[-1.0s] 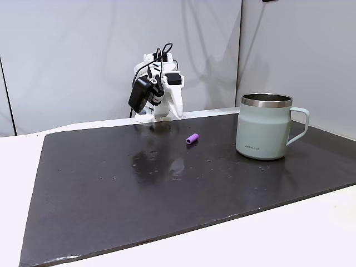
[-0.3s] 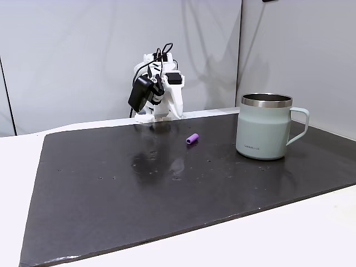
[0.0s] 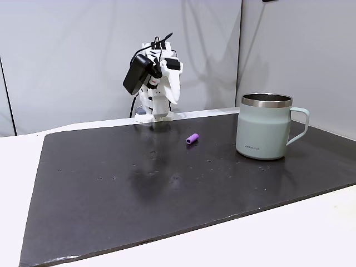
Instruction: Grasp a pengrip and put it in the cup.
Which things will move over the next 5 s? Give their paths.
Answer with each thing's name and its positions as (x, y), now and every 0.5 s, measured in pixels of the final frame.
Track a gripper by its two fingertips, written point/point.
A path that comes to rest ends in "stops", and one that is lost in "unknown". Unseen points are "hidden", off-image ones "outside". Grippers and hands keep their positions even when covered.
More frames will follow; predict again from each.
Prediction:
purple pen grip: (192, 139) (192, 139) (192, 139) (192, 139) (191, 139) (191, 116) (210, 59) (243, 57) (253, 65) (259, 70) hidden
white robot gripper: (176, 104)/(177, 101) (173, 107)/(184, 101) (176, 131)/(192, 129) (181, 136)/(192, 134) (186, 140)/(192, 139) (187, 118)/(191, 117) (204, 61)/(209, 58) (238, 61)/(242, 56) (248, 69)/(252, 65) (254, 74)/(262, 68) (255, 75)/(271, 65)

